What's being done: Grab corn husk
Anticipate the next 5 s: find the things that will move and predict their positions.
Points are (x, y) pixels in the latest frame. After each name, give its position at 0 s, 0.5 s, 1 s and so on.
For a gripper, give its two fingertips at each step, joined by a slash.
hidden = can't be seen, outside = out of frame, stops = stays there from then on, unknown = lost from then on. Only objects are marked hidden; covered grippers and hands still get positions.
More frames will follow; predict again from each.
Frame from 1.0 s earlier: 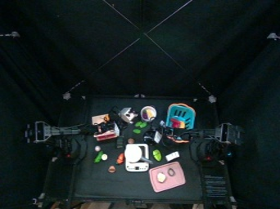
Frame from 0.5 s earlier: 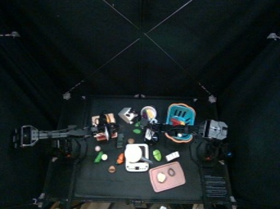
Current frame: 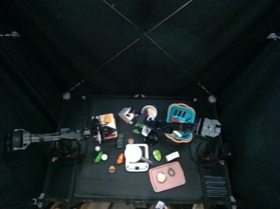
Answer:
green toy corn husk: (138, 124) (138, 124) (138, 124) (138, 124) (138, 125) (138, 125) (139, 126) (139, 128) stops
robot's right gripper: (137, 130)/(140, 122) (137, 128)/(140, 120) (136, 127)/(140, 119) (136, 128)/(139, 120) (136, 128)/(139, 120) (137, 128)/(139, 122) (138, 131)/(140, 125) (140, 135)/(142, 129) (140, 133)/(142, 127) (143, 130)/(147, 123) (144, 130)/(148, 123)

